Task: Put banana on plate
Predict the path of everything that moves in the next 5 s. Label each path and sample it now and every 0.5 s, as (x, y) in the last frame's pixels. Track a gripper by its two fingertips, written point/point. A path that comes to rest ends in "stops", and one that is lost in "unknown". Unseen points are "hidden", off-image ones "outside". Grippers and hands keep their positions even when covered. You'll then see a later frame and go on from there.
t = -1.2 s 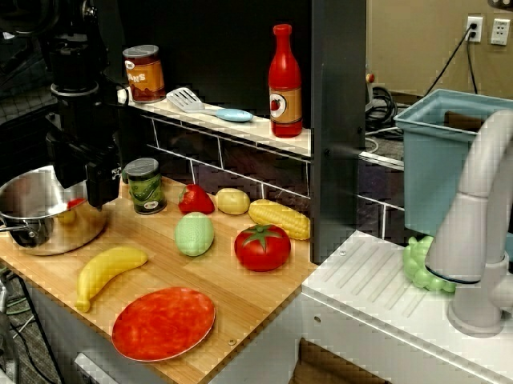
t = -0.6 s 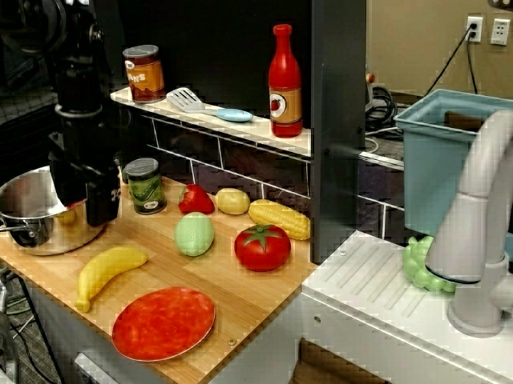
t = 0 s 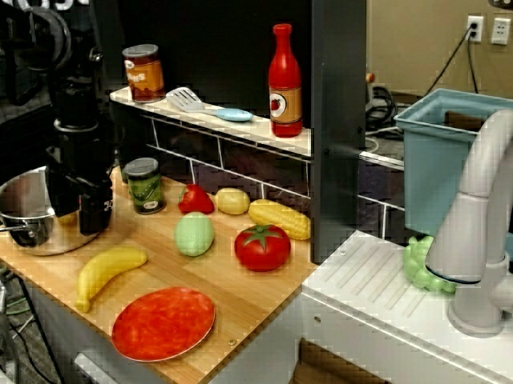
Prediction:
yellow banana: (107, 270) (107, 270) (107, 270) (107, 270) (107, 270) (106, 270) (106, 268) (93, 239) (66, 226) (56, 257) (68, 273)
black robot gripper: (63, 214)/(91, 234) (64, 223)/(93, 241) (65, 232)/(95, 248) (65, 246)/(96, 261) (65, 257)/(98, 272) (74, 261)/(106, 275) (87, 266)/(117, 281) (77, 238)/(105, 252) (52, 224)/(77, 240) (40, 258)/(67, 273) (51, 274)/(78, 290)

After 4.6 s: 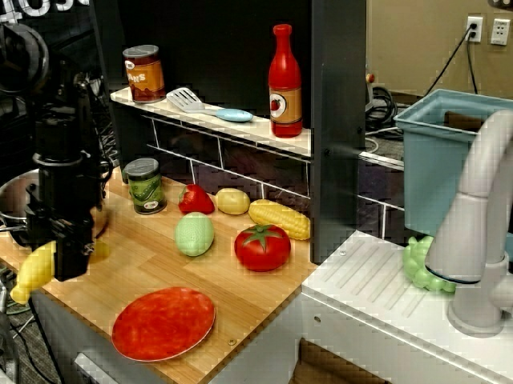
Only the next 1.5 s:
yellow banana: (58, 262) (70, 275) (88, 299) (127, 314)
black robot gripper: (42, 263)/(68, 278) (54, 277)/(81, 292) (73, 299)/(100, 317) (112, 315)/(139, 333)

